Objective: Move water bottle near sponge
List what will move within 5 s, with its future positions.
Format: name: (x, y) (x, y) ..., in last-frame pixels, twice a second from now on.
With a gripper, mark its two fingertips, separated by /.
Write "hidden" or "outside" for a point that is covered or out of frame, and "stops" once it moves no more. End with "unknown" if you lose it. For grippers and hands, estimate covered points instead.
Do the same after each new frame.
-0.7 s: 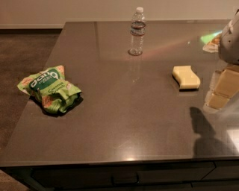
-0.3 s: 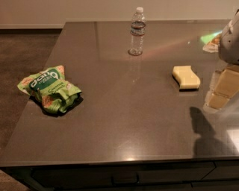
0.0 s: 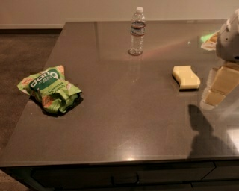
robot gripper: (205, 106)/(203, 46) (191, 89)/(195, 40) (179, 75)/(188, 34) (168, 63)/(183, 29) (157, 51)/(177, 23) (148, 47)/(169, 21) (137, 42)/(160, 19) (126, 39)/(150, 17) (124, 36)/(143, 18) (125, 34)/(136, 22) (131, 32)/(137, 23)

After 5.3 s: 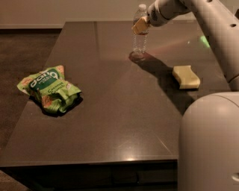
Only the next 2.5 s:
clear plastic water bottle: (141, 30) (150, 31) (158, 37) (162, 43) (164, 48) (164, 50)
robot gripper: (134, 31)/(140, 22) (143, 32)/(149, 23) (150, 38)/(157, 29) (155, 44)/(161, 34) (156, 48)/(163, 38) (157, 50)/(164, 40)

